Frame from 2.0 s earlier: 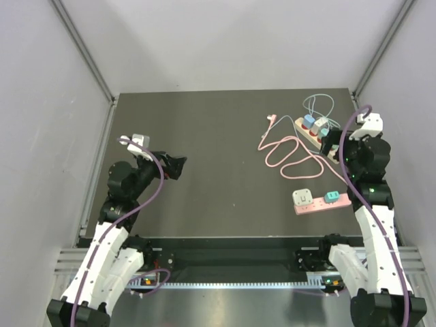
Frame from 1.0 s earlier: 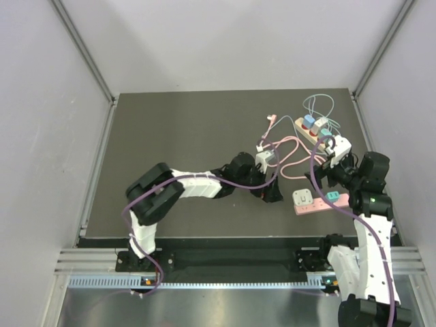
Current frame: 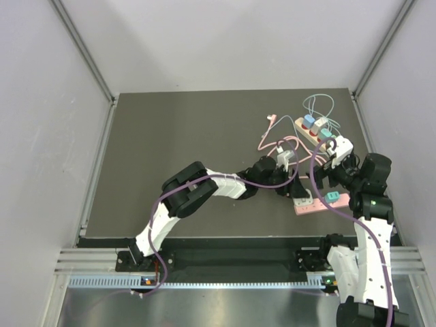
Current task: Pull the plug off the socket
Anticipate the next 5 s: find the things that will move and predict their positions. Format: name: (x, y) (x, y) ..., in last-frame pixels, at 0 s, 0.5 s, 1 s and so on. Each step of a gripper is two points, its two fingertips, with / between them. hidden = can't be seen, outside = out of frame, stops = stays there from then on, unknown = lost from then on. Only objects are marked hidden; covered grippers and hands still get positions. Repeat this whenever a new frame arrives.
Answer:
pink power strip: (323, 204) (323, 204) (322, 204) (307, 201) (289, 182) (271, 163) (272, 156) (273, 154) (291, 149) (298, 152) (297, 152)
white square adapter: (302, 198) (303, 198) (304, 198) (290, 198) (272, 183) (254, 169) (257, 161) (258, 161) (243, 155) (185, 141) (155, 142)
teal cube plug: (332, 197) (332, 197) (331, 196) (314, 194) (293, 172) (272, 151) (272, 141) (270, 140) (287, 139) (295, 142) (294, 142)
robot's left gripper: (301, 193)/(309, 196) (301, 198)/(307, 202) (305, 199)/(308, 202) (290, 200)/(292, 202) (262, 186)/(265, 188) (252, 171)/(255, 172) (258, 164)/(262, 164) (260, 165)/(263, 164) (247, 158)/(250, 158) (177, 143)/(180, 141) (156, 142)/(159, 140)
robot's right gripper: (308, 172)/(329, 157) (308, 171)/(330, 157) (308, 171)/(330, 157) (311, 169)/(334, 157) (299, 176)/(315, 164) (286, 172)/(294, 171) (265, 155)/(273, 159) (266, 152)/(268, 154) (285, 149)/(288, 151) (293, 152)/(295, 153) (292, 152)/(294, 153)

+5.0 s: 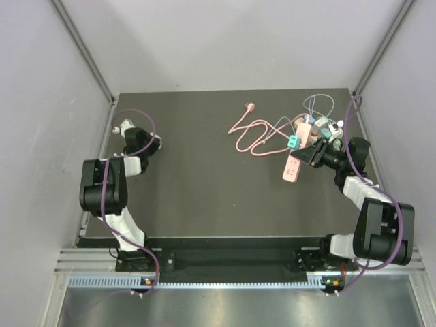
pink power strip: (297, 152) (298, 153) (297, 154) (293, 155) (289, 157) (289, 156) (288, 157) (287, 157) (289, 156) (298, 153) (296, 153)
teal cube plug: (294, 142) (295, 142) (294, 144) (289, 146) (285, 147) hidden hidden (280, 151) (279, 153) (262, 153) (198, 155)
robot's left gripper: (156, 142)/(159, 140) (152, 146)/(159, 138) (173, 135)/(181, 129) (248, 145)/(258, 146) (276, 146)/(290, 148) (282, 143)/(290, 145) (282, 144)/(289, 146) (278, 145)/(284, 146) (274, 147)/(280, 148) (257, 147)/(263, 148) (181, 158)/(186, 155)
robot's right gripper: (292, 152)/(294, 153) (293, 153)/(295, 154) (292, 154)/(294, 154) (288, 156)/(290, 156) (283, 158)/(285, 158) (283, 157)/(286, 157) (285, 158)/(288, 158) (283, 158)/(285, 158) (287, 156)/(289, 156) (293, 154)/(295, 154) (291, 154)/(294, 153)

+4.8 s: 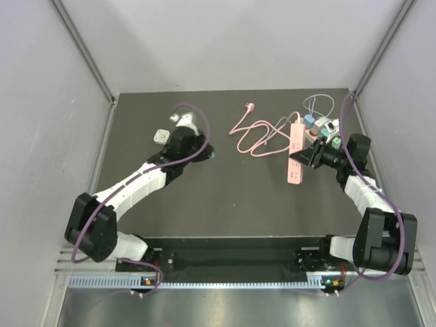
pink power strip: (296, 153) (296, 153) (298, 152) (298, 153) (295, 159) (287, 171) stops
teal cube plug: (210, 153) (173, 158) (162, 146) (160, 149) stops
robot's left gripper: (207, 150)/(213, 149) (165, 157)/(170, 154) (158, 146)/(162, 142) (152, 151)/(162, 141) (152, 135)/(163, 127) (169, 155)/(181, 151) (171, 158)/(183, 155) stops
robot's right gripper: (291, 154)/(294, 154) (292, 153)/(294, 152) (293, 152)/(295, 152) (293, 153)/(295, 153) (291, 159)/(293, 159) (281, 176)/(284, 176) (282, 177)/(287, 178) (292, 167)/(304, 164) (311, 148)/(327, 140) (322, 145)/(335, 137) (325, 141)/(339, 134)

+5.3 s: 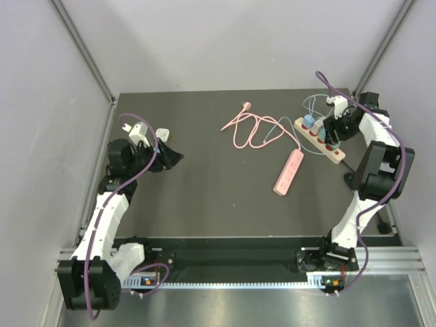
beige power strip with red sockets: (320, 140) (320, 140) (319, 140) (322, 139) (321, 141) (316, 145) (312, 145) (303, 146) (295, 148) (295, 146) (296, 141)
light green plug: (334, 141) (334, 141) (334, 141) (334, 137) (331, 139) (327, 147) (323, 148) (316, 149) (308, 150) (307, 152) (306, 153)
blue charger: (309, 121) (309, 121) (309, 121) (312, 119) (314, 121) (315, 124) (316, 125) (307, 127) (298, 127) (300, 126) (307, 119)
white charger: (319, 125) (319, 125) (319, 125) (321, 123) (322, 124) (322, 130) (321, 132) (312, 134) (304, 134) (305, 133) (309, 130)
teal charger with cable: (324, 134) (324, 134) (324, 134) (326, 131) (325, 132) (322, 138) (320, 140) (312, 141) (304, 142) stops
robot's left gripper: (171, 158)/(183, 155) (171, 158)/(183, 155) (171, 158)/(183, 155) (173, 158)/(185, 156) (179, 158)/(189, 156) (207, 165)/(214, 163) (257, 169)/(267, 166) (287, 168)/(298, 165) (291, 171)/(304, 168) (294, 167)/(302, 165) (293, 169)/(298, 168)
robot's right gripper: (326, 142)/(337, 136) (329, 144)/(336, 140) (330, 145)/(334, 143) (330, 140)/(334, 138) (329, 136)/(334, 135) (323, 150)/(328, 150) (320, 148)/(324, 150) (311, 149)/(314, 151) (302, 150)/(306, 152) (301, 151)/(305, 153) (301, 154)/(306, 155)

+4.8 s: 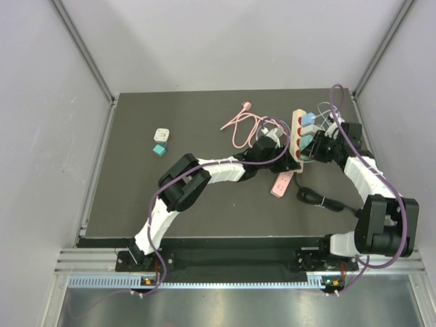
beige power strip with red sockets: (298, 141) (294, 142) (293, 141) (293, 140) (292, 142) (291, 142) (292, 139) (289, 140) (283, 142) (281, 147) (276, 150)
light green plug: (307, 153) (305, 155) (304, 154) (303, 153) (303, 155) (301, 155) (304, 152) (303, 148) (301, 143) (301, 145) (300, 148)
blue charger: (308, 119) (304, 119) (303, 119) (303, 118) (303, 119) (299, 120) (300, 117) (298, 118) (293, 122) (291, 126) (284, 129)
white charger: (310, 129) (307, 131) (306, 131) (306, 129) (307, 131) (303, 132) (305, 128) (302, 129) (296, 132) (294, 135) (289, 138)
teal charger with cable: (307, 141) (304, 143) (302, 143) (302, 141) (302, 143) (299, 143) (301, 140) (298, 141) (292, 143) (289, 146) (284, 148)
robot's left gripper: (293, 168)/(299, 166) (291, 169)/(296, 168) (291, 168)/(295, 167) (290, 168)/(296, 167) (291, 168)/(296, 168) (289, 172)/(294, 171) (289, 168)/(294, 166) (293, 168)/(298, 167) (281, 168)/(286, 167) (279, 170)/(284, 168) (275, 173)/(279, 170)
robot's right gripper: (302, 153)/(306, 154) (299, 154)/(303, 155) (297, 153)/(301, 154) (298, 153)/(302, 154) (300, 154)/(304, 155) (298, 158)/(302, 159) (296, 152)/(301, 152) (302, 153)/(306, 154) (292, 144)/(297, 144) (300, 146)/(304, 145) (297, 150)/(300, 149)

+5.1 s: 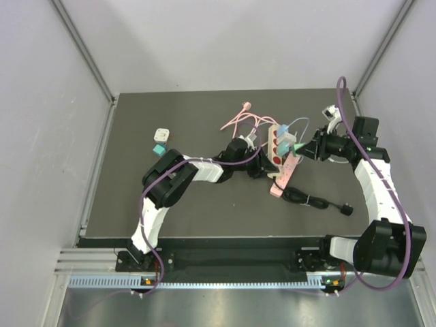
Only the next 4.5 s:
light green plug: (299, 149) (285, 155) (245, 159) (197, 159) (170, 159) (161, 168) (161, 168) (161, 168) hidden (161, 168)
robot's left gripper: (273, 173)/(278, 170) (263, 171)/(273, 168) (217, 154)/(235, 156) (146, 165)/(170, 164) (133, 176)/(156, 172) (140, 178)/(162, 174) (183, 179)/(202, 181) (227, 184)/(243, 185) (264, 177)/(280, 179) (268, 169)/(286, 171)
robot's right gripper: (297, 151)/(300, 149) (291, 156)/(294, 154) (250, 162)/(251, 158) (188, 158)/(191, 156) (165, 160)/(170, 159) (159, 161)/(175, 156) (230, 137)/(240, 120) (286, 154)/(302, 143) (304, 146)/(321, 139) (309, 145)/(325, 139)

